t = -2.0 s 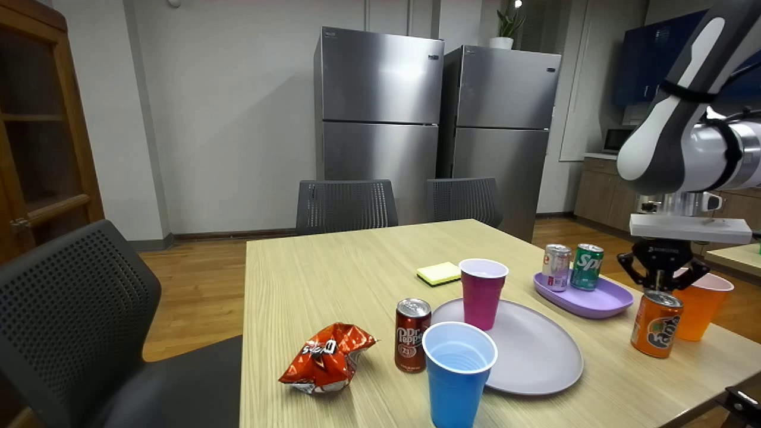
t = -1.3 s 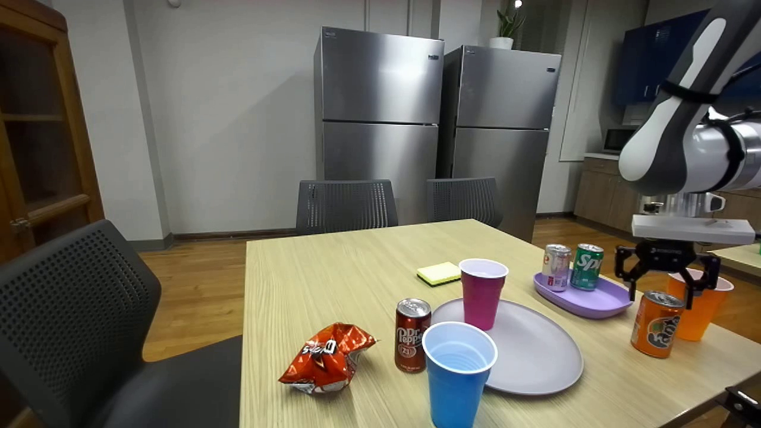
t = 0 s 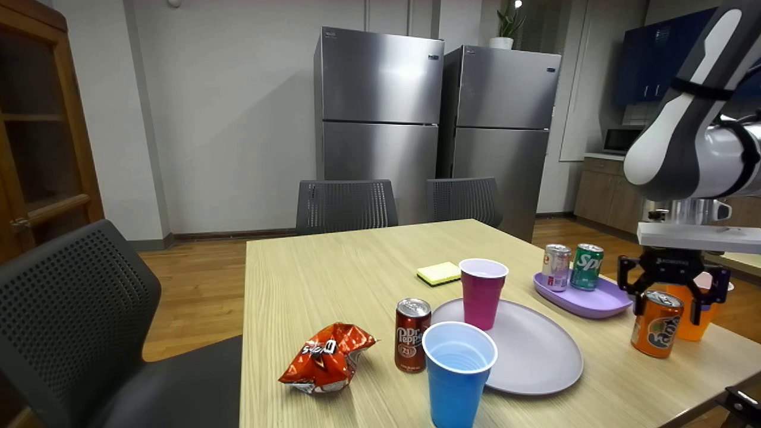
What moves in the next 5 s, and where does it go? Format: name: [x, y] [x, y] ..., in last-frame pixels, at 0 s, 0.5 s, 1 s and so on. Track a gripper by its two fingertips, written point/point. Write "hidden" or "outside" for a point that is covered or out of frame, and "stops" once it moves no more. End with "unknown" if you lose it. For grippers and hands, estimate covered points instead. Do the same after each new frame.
orange Fanta can: [656, 325] [663, 327] [654, 306] [638, 284] [617, 267] [603, 266] [590, 272] [585, 276] stops
gripper: [694, 321]/[640, 314] [689, 324]/[647, 318] [680, 307]/[639, 301] [663, 283]/[625, 277] [638, 265]/[603, 259] [624, 265]/[591, 261] [608, 271]/[578, 267] [601, 275]/[572, 273] [606, 269]/[564, 265] [614, 251]/[572, 247] [636, 241]/[592, 236]

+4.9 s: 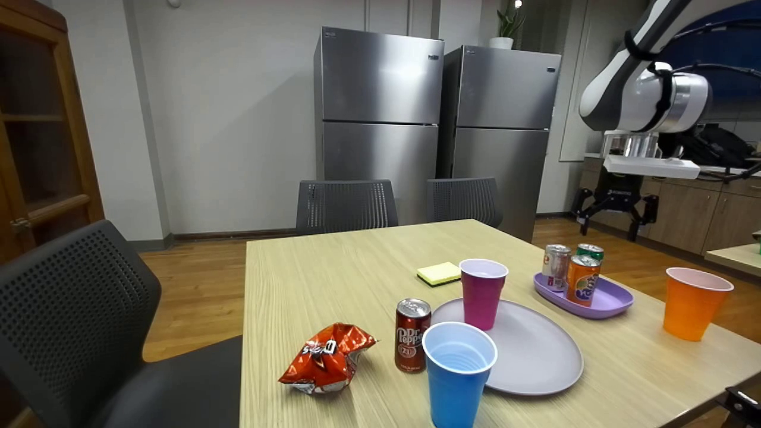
orange plastic cup: [694, 303] [694, 303] [694, 303] [694, 303] [694, 303] [694, 303] [694, 303] [692, 303] [689, 300] [684, 294] [660, 288]
gripper: [630, 241]/[586, 236] [658, 249]/[610, 244] [689, 263]/[636, 256] [695, 271]/[640, 263] [695, 277]/[639, 269] [686, 285]/[645, 278] [671, 284]/[662, 282] [672, 282]/[669, 282] [674, 279]/[671, 278] [669, 274]/[666, 273] [644, 266]/[641, 266]

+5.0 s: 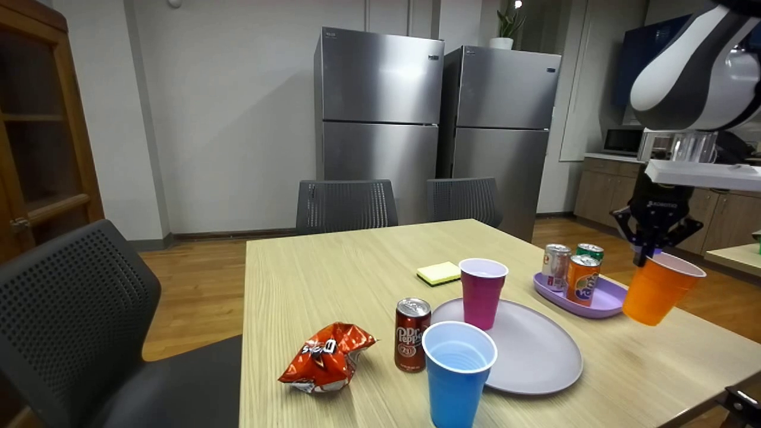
orange plastic cup: [660, 288] [622, 279] [592, 279] [579, 287] [566, 296] [557, 303] [554, 304] [550, 308] stops
gripper: [644, 266]/[641, 266] [608, 258]/[605, 258] [580, 259]/[578, 259] [567, 268]/[565, 269] [555, 279]/[554, 280] [548, 288]/[547, 289] [545, 290]/[543, 290] [545, 291]/[543, 292] [551, 285]/[536, 295] [553, 274]/[526, 289] [546, 261]/[520, 274]

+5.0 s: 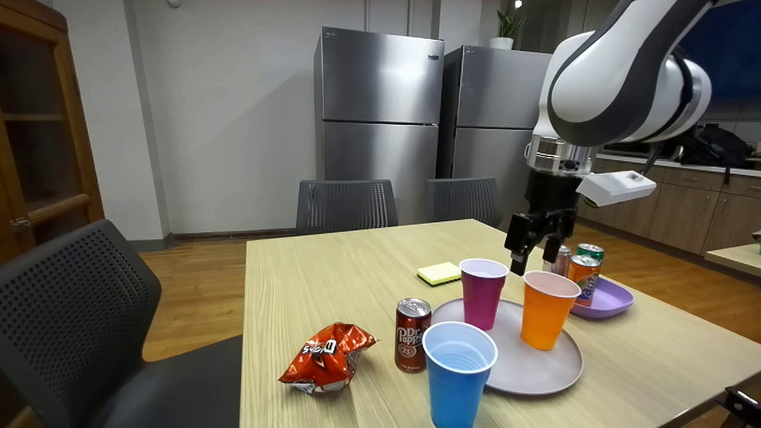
gripper: [546, 261]/[520, 274] [539, 256]/[515, 272] [520, 255]/[498, 274] [516, 257]/[494, 277] [511, 256]/[488, 276] [488, 251]/[465, 272] [462, 259]/[438, 280] [446, 269]/[421, 293] [435, 278]/[410, 303] stops

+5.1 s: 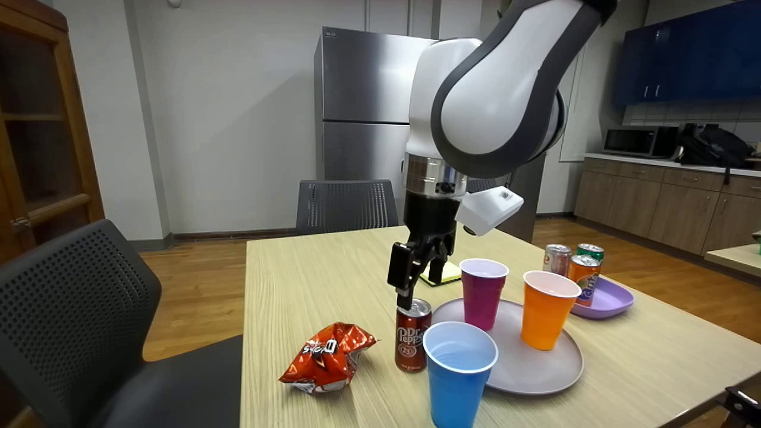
dark red Dr Pepper can: [413, 335] [413, 335] [413, 335] [413, 335] [413, 335] [413, 335] [414, 328] [416, 314] [422, 294] [436, 266] [450, 237]
gripper: [431, 282]/[406, 306] [433, 293]/[408, 319] [423, 303]/[397, 329] [416, 309]/[391, 335] [418, 310]/[393, 337] [416, 319]/[399, 338] [419, 321]/[403, 340] [422, 310]/[405, 328] [420, 279]/[403, 293] [431, 251]/[414, 262] [451, 226]/[435, 233]

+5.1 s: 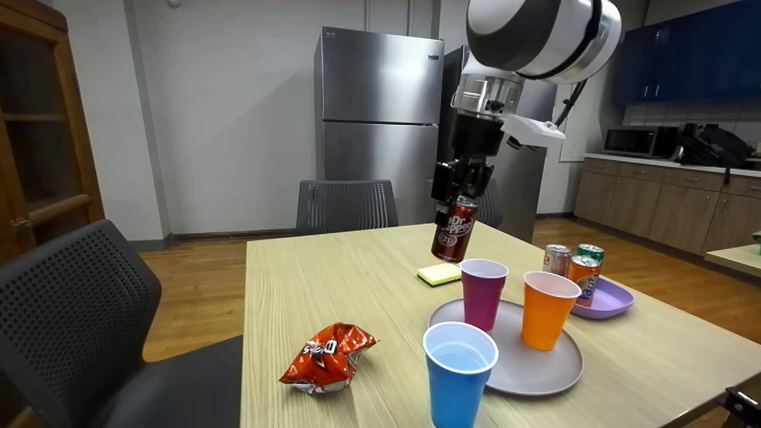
dark red Dr Pepper can: [454, 229] [482, 219] [510, 209] [538, 203] [563, 212] [588, 221] [610, 232] [629, 243] [640, 250] stops
gripper: [458, 220]/[442, 226] [488, 203]/[472, 206] [515, 194]/[498, 195] [544, 195]/[526, 195] [574, 201]/[554, 200] [598, 212]/[578, 212] [619, 226]/[598, 227] [636, 237]/[613, 238] [648, 244]/[624, 245] [655, 247]/[629, 248] [656, 248]/[630, 248]

